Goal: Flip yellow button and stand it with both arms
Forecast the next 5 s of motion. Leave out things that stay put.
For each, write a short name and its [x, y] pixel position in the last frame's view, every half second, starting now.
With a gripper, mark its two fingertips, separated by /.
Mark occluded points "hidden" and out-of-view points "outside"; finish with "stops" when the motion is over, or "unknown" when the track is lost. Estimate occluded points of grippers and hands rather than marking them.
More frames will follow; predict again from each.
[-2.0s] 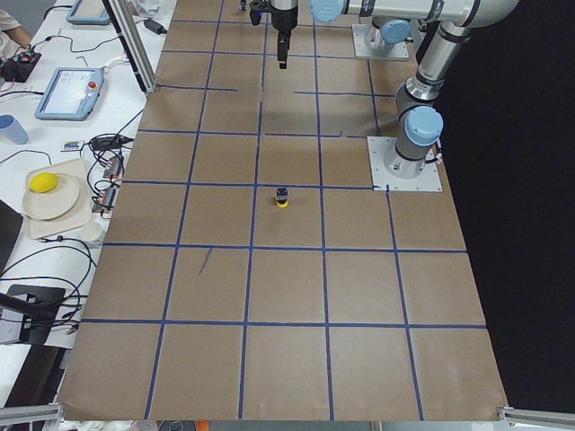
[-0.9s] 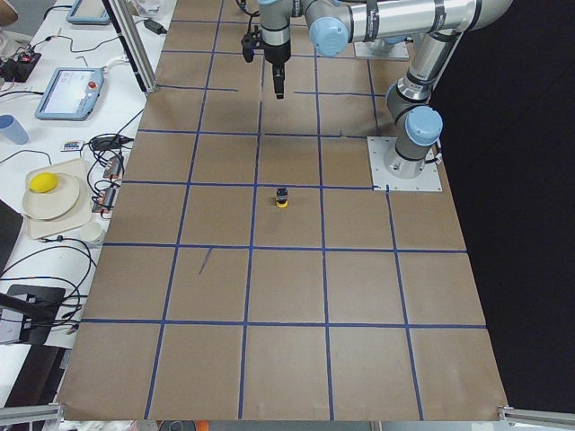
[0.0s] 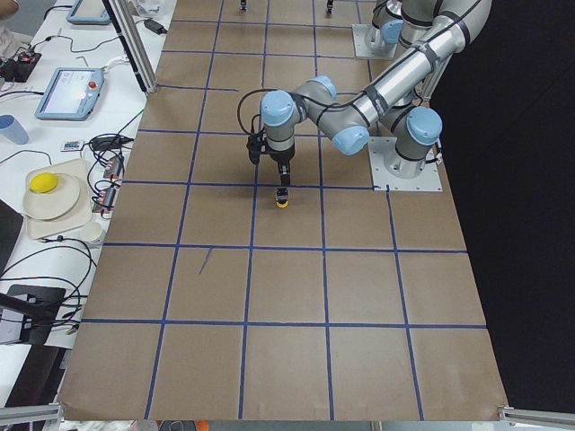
gripper: [287, 185]/[284, 176] [289, 197]/[285, 187] [290, 207]/[286, 195] [284, 195]/[282, 189] [279, 144]/[277, 138] [274, 93]/[272, 89] [282, 58]/[277, 55] [290, 22]/[282, 20] [294, 2]/[285, 1] stops

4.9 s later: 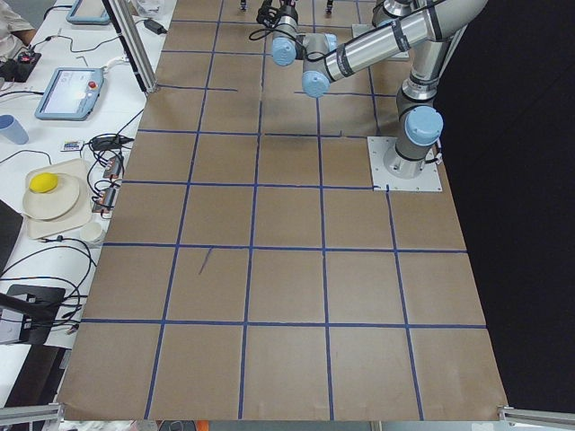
gripper: [293, 1]/[284, 0] [294, 1]/[283, 0] [294, 1]/[282, 0] [294, 3]/[281, 2] [276, 23]/[273, 19] [277, 49]/[277, 43] [283, 67]/[281, 59] [285, 74]/[283, 65] [285, 73]/[284, 64] [286, 73]/[284, 64] [278, 73]/[278, 65]

